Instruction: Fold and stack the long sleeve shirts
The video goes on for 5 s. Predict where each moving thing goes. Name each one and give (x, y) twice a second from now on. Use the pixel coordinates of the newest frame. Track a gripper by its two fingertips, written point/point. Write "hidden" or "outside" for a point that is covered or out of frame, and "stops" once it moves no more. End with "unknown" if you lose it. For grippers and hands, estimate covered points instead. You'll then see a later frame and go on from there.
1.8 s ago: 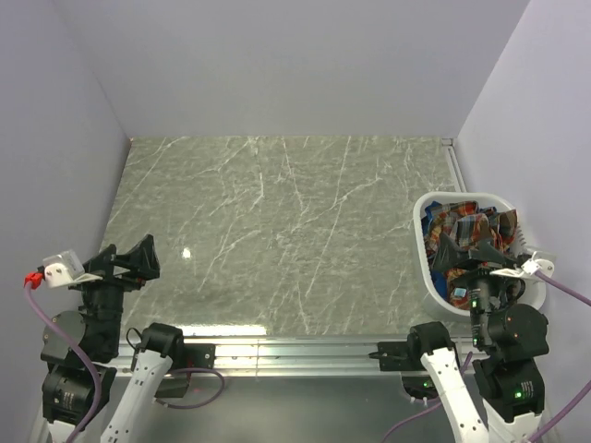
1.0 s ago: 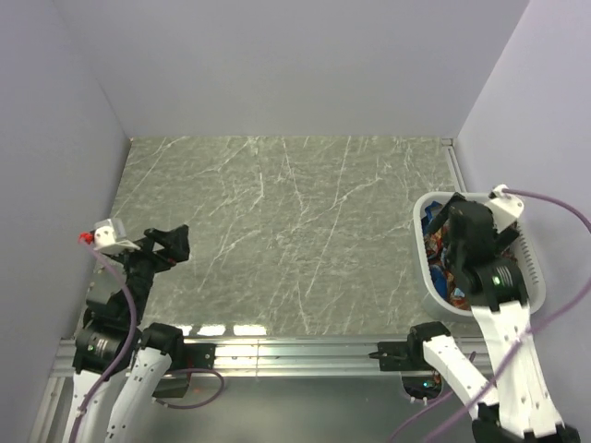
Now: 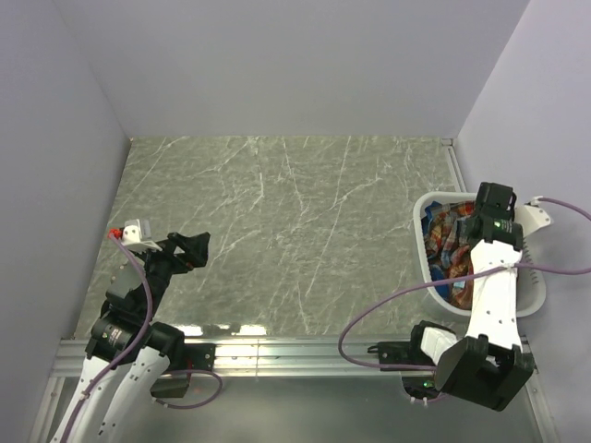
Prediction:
red plaid shirt: (469, 249) (471, 199) (343, 153) (270, 198) (224, 227) (224, 227) (227, 214) (236, 210) (249, 223) (253, 225) (254, 225)
robot's left gripper: (179, 237)/(207, 232) (178, 237)/(206, 232) (176, 239)/(205, 233) (172, 239)/(201, 232) (180, 238)/(208, 227) (186, 237)/(213, 221) (182, 227)/(207, 209) (161, 198)/(189, 178) (184, 237)/(207, 217) (197, 241)/(213, 219) (208, 228)/(209, 226)
robot's right gripper: (486, 248)/(486, 248) (469, 125)/(469, 125) (275, 112)/(275, 112) (254, 191)/(262, 185) (319, 223)/(340, 217) (295, 226)/(312, 227) (290, 195)/(290, 195) (298, 173)/(299, 172) (324, 252)/(342, 246) (318, 241)/(338, 236) (306, 246)/(324, 241)

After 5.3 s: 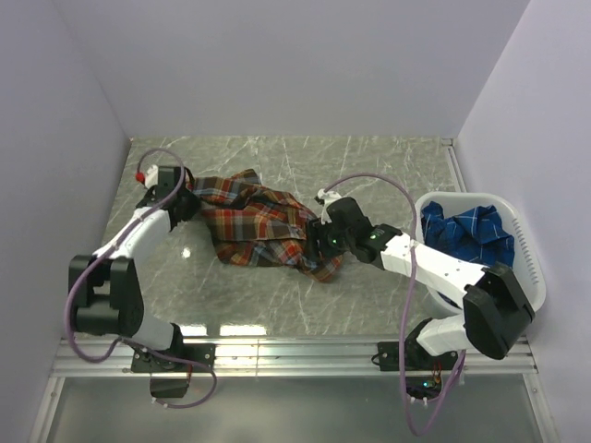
red plaid shirt: (256, 225) (249, 216) (242, 215) (239, 236) (245, 242) stops
robot's left gripper: (198, 206)/(198, 206) (177, 188)/(177, 188) (168, 157)/(168, 157) (151, 233)/(158, 224) (148, 241)/(170, 218) (139, 224)/(168, 203) (190, 234)/(213, 218) (191, 241)/(209, 228) (193, 234)/(206, 224) (201, 226)/(201, 226) (200, 226)/(200, 226)
robot's right gripper: (305, 252)/(322, 247) (310, 251)/(310, 251) (319, 196)/(319, 196) (330, 259)/(339, 255) (317, 245)/(333, 240) (304, 231)/(319, 226) (290, 216)/(304, 212) (280, 210)/(294, 205) (273, 215)/(288, 210) (266, 214)/(283, 205) (265, 202)/(269, 200)

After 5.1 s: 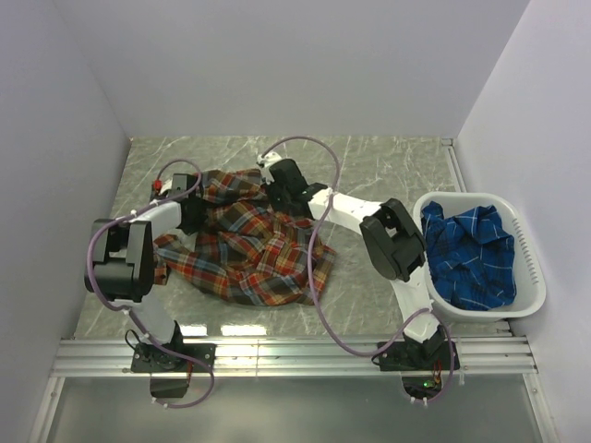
red plaid shirt: (245, 242) (253, 234) (254, 233) (253, 233) (256, 230) (268, 216) (269, 217) (270, 217) (270, 217) (271, 219) (278, 223)
robot's left gripper: (198, 228)/(198, 228) (174, 252)/(174, 252) (171, 262)/(175, 255) (166, 223)/(182, 203) (189, 217)/(203, 200) (174, 197)/(187, 179) (164, 190)/(184, 168) (148, 219)/(171, 198) (147, 218)/(170, 198) (146, 218)/(170, 197) (152, 217)/(176, 196)
robot's right gripper: (273, 200)/(273, 200) (329, 169)/(329, 169) (335, 144)/(354, 148) (281, 236)/(299, 232) (318, 251)/(336, 254) (341, 215)/(361, 220) (258, 245)/(272, 229) (215, 282)/(222, 261) (219, 279)/(219, 279) (233, 268)/(233, 268) (303, 286)/(303, 286)

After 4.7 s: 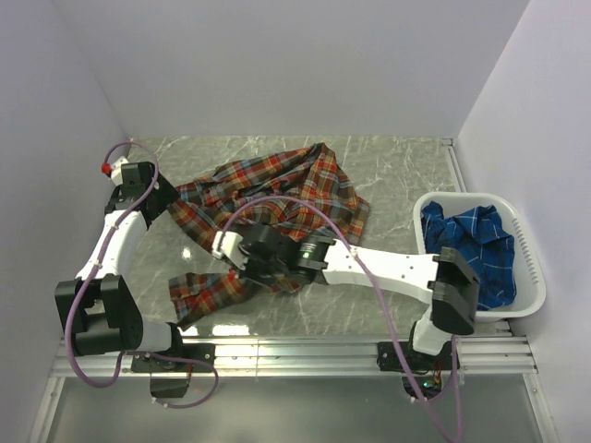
red plaid shirt: (273, 221) (280, 224) (290, 220) (291, 216) (293, 202) (280, 202) (274, 214) (271, 225) (270, 227) (268, 234) (265, 246)
robot's left gripper: (147, 217)/(171, 197) (158, 217)/(182, 198) (172, 230)/(193, 211) (183, 252)/(200, 231) (191, 218)/(191, 218) (155, 215)/(155, 215) (161, 258)/(163, 255) (143, 232)/(163, 208) (190, 222)/(205, 207) (187, 242)/(195, 227) (170, 265)/(182, 243)
robot's right gripper: (251, 274)/(251, 274) (319, 273)/(319, 273) (359, 251)/(359, 251) (354, 246)/(354, 246) (362, 229)/(362, 229) (368, 211)/(368, 211) (363, 241)/(363, 241) (346, 222)/(366, 222) (324, 213)/(340, 216) (325, 230)/(340, 236) (338, 242)/(356, 248)

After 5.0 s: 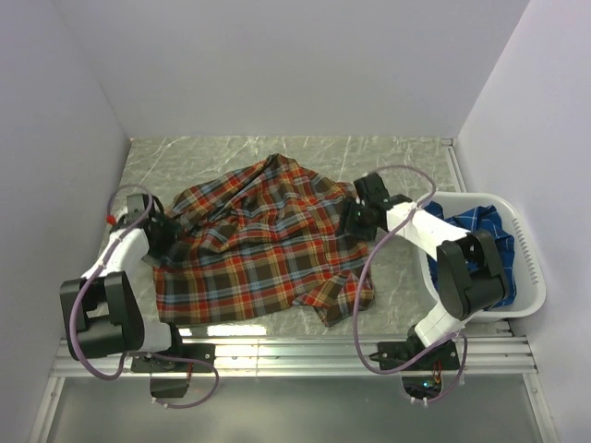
red plaid shirt: (265, 247) (265, 247) (265, 247) (264, 247) (263, 243) (264, 241) (265, 242) (265, 242) (268, 254) (273, 260) (273, 260)
robot's left gripper: (167, 259)/(181, 235) (162, 219)/(181, 198) (158, 229)/(176, 210) (163, 220)/(165, 217) (171, 148)/(173, 147) (222, 89)/(249, 79) (177, 181)/(202, 163) (179, 264)/(199, 242) (176, 273)/(192, 246) (161, 250)/(180, 225) (167, 234)/(188, 213)
robot's right gripper: (336, 234)/(354, 239) (316, 209)/(336, 210) (310, 231)/(330, 230) (311, 235)/(331, 234) (312, 236)/(331, 235) (314, 234)/(334, 232) (307, 187)/(323, 188) (307, 208)/(325, 213) (324, 236)/(344, 244) (330, 201)/(348, 204) (334, 189)/(347, 188)

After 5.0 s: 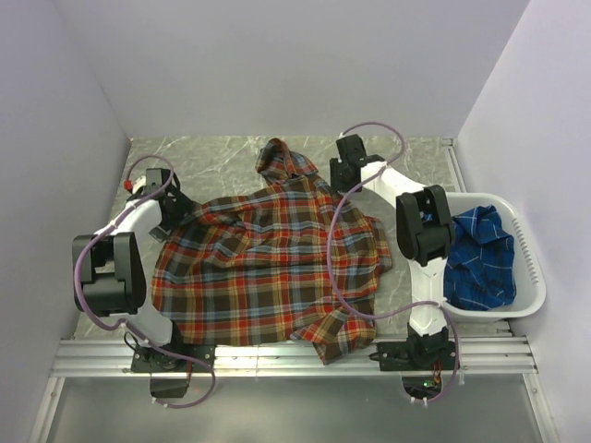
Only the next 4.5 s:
robot's left gripper: (168, 235)/(188, 214) (169, 257)/(190, 235) (175, 270)/(196, 247) (174, 271)/(193, 246) (167, 270)/(187, 245) (177, 212)/(198, 191) (201, 199)/(222, 183) (183, 199)/(201, 181) (180, 198)/(198, 179) (187, 222)/(208, 201)
robot's right gripper: (335, 191)/(347, 191) (331, 191)/(344, 191) (338, 194)/(338, 194) (365, 189)/(365, 189) (357, 176)/(370, 180) (341, 201)/(356, 206) (342, 223)/(356, 230) (345, 227)/(361, 234) (348, 224)/(366, 231) (335, 231)/(356, 235)

